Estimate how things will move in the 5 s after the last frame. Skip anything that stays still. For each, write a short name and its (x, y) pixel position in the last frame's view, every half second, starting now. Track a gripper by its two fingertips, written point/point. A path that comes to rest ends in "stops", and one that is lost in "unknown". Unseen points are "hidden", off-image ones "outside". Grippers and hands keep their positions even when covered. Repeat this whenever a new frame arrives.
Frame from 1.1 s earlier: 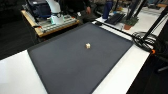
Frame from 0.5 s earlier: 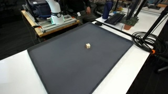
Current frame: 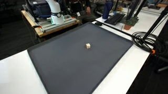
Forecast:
gripper: (71, 13)/(82, 11) (78, 27)/(88, 25) (79, 30)/(88, 28) (82, 38)/(90, 36) (83, 41)/(92, 39) (84, 44)/(92, 43) (84, 44)/(92, 43) (85, 45)/(90, 44) (86, 46)/(89, 45) stops

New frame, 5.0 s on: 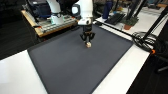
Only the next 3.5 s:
gripper: (86, 45)/(89, 44) (86, 45)/(89, 44) (86, 45)/(89, 44) (86, 45)/(89, 44) (86, 45)/(89, 45) (84, 46)/(91, 44) (82, 36)/(90, 34) (83, 23)/(93, 17)

